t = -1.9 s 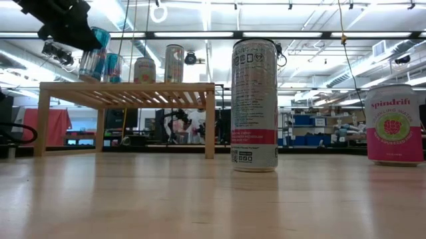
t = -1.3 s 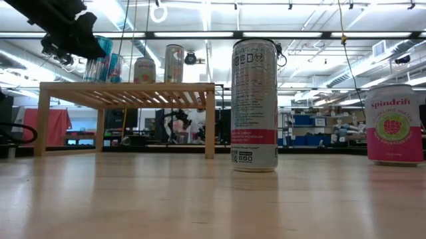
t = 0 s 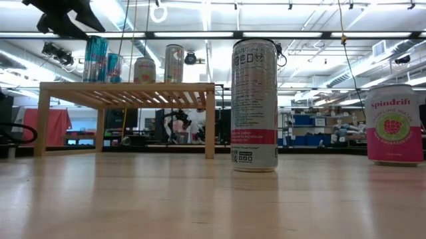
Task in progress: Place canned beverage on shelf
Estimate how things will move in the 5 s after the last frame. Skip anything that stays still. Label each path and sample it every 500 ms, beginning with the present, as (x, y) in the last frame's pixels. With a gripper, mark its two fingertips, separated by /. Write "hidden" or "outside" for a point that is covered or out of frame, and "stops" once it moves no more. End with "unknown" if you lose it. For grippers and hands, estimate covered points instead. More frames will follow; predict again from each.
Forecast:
robot's left gripper: (92, 40)/(106, 32) (95, 45)/(109, 37) (94, 48)/(109, 43) (97, 47)/(107, 44) (97, 41)/(106, 37) (96, 39)/(104, 35) (88, 45)/(99, 42) (91, 42)/(102, 38) (93, 48)/(107, 45) (94, 47)/(108, 44) (90, 49)/(105, 46)

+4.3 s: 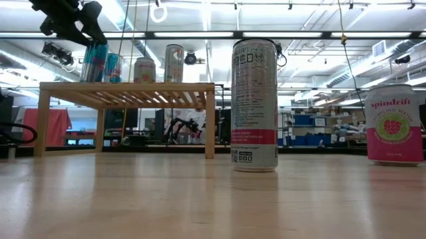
robot's left gripper: (94, 47)/(108, 43) (91, 48)/(106, 46) (90, 49)/(105, 46) (93, 47)/(105, 45) (94, 47)/(106, 45) (94, 47)/(106, 44) (93, 49)/(106, 46) (94, 50)/(108, 46) (95, 46)/(110, 42) (95, 18)/(108, 10) (98, 1)/outside
robot's right gripper: outside outside outside outside outside outside outside outside outside outside outside/(189, 9)

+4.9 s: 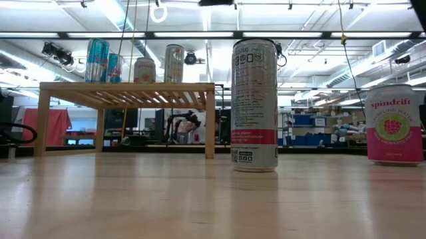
robot's left gripper: outside (99, 1)/outside (98, 4)/outside (97, 8)/outside (96, 10)/(103, 1) (99, 8)/outside stops
robot's right gripper: outside/(199, 5) (152, 22)/(157, 27) (173, 3)/(178, 13) outside outside/(283, 1) (289, 15)/(310, 23) (336, 45)/(362, 49) (352, 27)/(375, 35) (353, 37)/(374, 42) (355, 32)/(381, 42) (369, 48)/(395, 51)

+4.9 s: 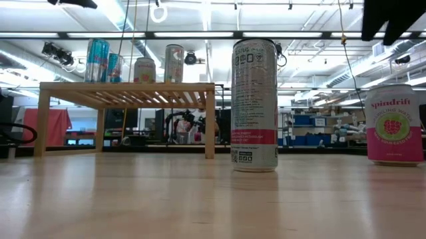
pink and white Spindrift can: (393, 125) (393, 125) (393, 125) (392, 125) (378, 102) (314, 54) (245, 31) (206, 30) (196, 38) (193, 47) (190, 54)
robot's left gripper: (99, 8)/outside (96, 14)/(101, 3) (96, 14)/(101, 2) (96, 14)/(101, 2) (96, 13)/(101, 2) (96, 14)/(101, 3) (94, 17)/(100, 5) stops
robot's right gripper: (366, 42)/(388, 46) (388, 65)/(418, 69) (382, 95)/(411, 97) (374, 111)/(401, 112) (377, 97)/(398, 99) (300, 36)/(316, 46) (237, 9)/(249, 23) (202, 18)/(212, 30) (183, 26)/(194, 36) (187, 37)/(195, 45) (188, 42)/(195, 50)

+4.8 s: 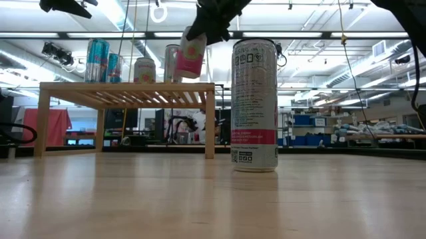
pink and white Spindrift can: (191, 52) (190, 57) (188, 62) stops
robot's left gripper: (93, 18)/(99, 6) (95, 15)/(100, 2) (98, 11)/outside (98, 12)/outside (98, 11)/outside (100, 8)/outside (102, 4)/outside (107, 5)/outside (124, 4)/outside (162, 18)/outside (173, 24)/(179, 10)
robot's right gripper: (187, 38)/(195, 47) (188, 48)/(195, 56) (185, 50)/(192, 58) (182, 51)/(189, 59) (182, 50)/(191, 59) (190, 24)/(199, 36) (188, 18)/(196, 31) (187, 17)/(195, 30) outside/(202, 0) outside outside

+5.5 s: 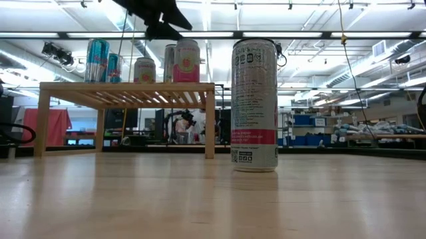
robot's left gripper: (184, 38)/(191, 27) (188, 46)/(195, 36) (189, 44)/(195, 34) (187, 44)/(195, 38) (185, 48)/(193, 42) (186, 48)/(193, 42) (188, 46)/(192, 43) (188, 43)/(192, 38) (181, 22)/(184, 16) (181, 14)/(184, 8) (182, 12)/(185, 6)

